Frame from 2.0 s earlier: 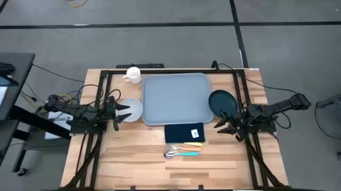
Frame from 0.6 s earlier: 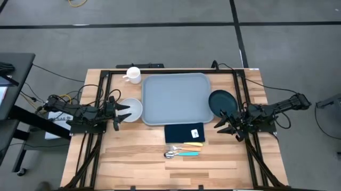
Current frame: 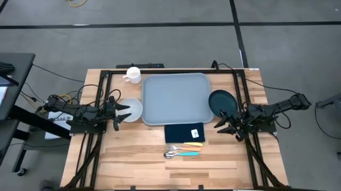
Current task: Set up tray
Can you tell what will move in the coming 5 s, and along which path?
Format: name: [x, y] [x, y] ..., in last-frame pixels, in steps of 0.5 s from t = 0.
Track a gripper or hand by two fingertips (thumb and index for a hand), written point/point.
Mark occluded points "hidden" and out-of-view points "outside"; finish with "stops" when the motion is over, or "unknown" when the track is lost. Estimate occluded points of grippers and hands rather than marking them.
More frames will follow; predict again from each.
robot's left gripper: [130, 107]/[131, 114] [130, 107]/[131, 114] [130, 107]/[131, 114] [130, 107]/[131, 114] [130, 106]/[131, 112] [127, 103]/[127, 110] [128, 100]/[130, 107] [135, 94]/[136, 99] [130, 75]/[130, 80] [134, 80]/[134, 85] [129, 73]/[130, 77]
robot's right gripper: [216, 132]/[214, 128] [217, 132]/[214, 128] [217, 132]/[214, 128] [215, 130]/[213, 125] [213, 119]/[212, 114] [216, 113]/[215, 108] [205, 109]/[206, 105] [201, 113]/[202, 108] stops

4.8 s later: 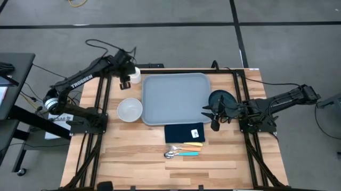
robot's left gripper: [129, 72]/[130, 77] [131, 70]/[132, 75] [133, 77]/[133, 80] [135, 78]/[135, 81] [134, 77]/[134, 81] [134, 76]/[134, 80] stops

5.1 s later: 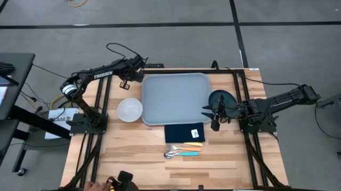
hand on the left: [108, 190]/[110, 183] [113, 190]/[107, 185] outside [117, 187]/[109, 183] [119, 187]/[109, 183] [120, 185]/[111, 181] [121, 185]/[111, 181] [120, 185]/[110, 181] [118, 186]/[107, 183] outside outside
robot's left gripper: [131, 76]/[131, 76] [137, 75]/[137, 75] [145, 86]/[145, 86] [144, 84]/[144, 84] [145, 84]/[145, 84] [145, 83]/[145, 83] [145, 83]/[145, 83] [145, 82]/[144, 83] [145, 82]/[144, 83] [141, 80]/[140, 81] [129, 90]/[128, 91]

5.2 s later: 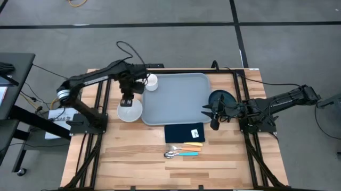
robot's left gripper: [130, 99]/[130, 101] [143, 104]/[143, 105] [142, 105]/[142, 107] [142, 106]/[142, 108] stops
robot's right gripper: [201, 112]/[202, 107] [203, 111]/[205, 107] [210, 118]/[212, 115] [219, 121]/[220, 117] [219, 125]/[220, 121] [220, 118]/[221, 114] [221, 119]/[222, 115] [219, 122]/[220, 118] [219, 120]/[220, 116] stops

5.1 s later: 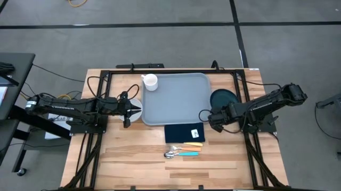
dark teal plate: [225, 103] [225, 103] [225, 103] [223, 101] [218, 95] [199, 93] [179, 95] [172, 99] stops
robot's right gripper: [218, 117]/[221, 113] [218, 117]/[221, 114] [219, 117]/[220, 116] [219, 116]/[219, 116] [212, 109]/[212, 109] [196, 105]/[196, 105] [179, 111]/[179, 111] [174, 114]/[174, 114] [172, 114]/[172, 114] [172, 115]/[172, 113] [170, 113]/[170, 109]

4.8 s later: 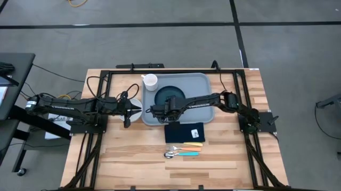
robot's left gripper: [142, 108]/[142, 110] [141, 110]/[141, 112] [136, 118]/[135, 120] [134, 122]/[134, 126] [132, 122]/[132, 126] [132, 121]/[132, 125] [130, 120]/[131, 124] [128, 120]/[129, 125] [129, 121]/[130, 125] stops
robot's right gripper: [172, 115]/[172, 111] [178, 111]/[177, 107] [182, 103]/[183, 98] [191, 104]/[192, 100] [193, 109]/[194, 105] stops

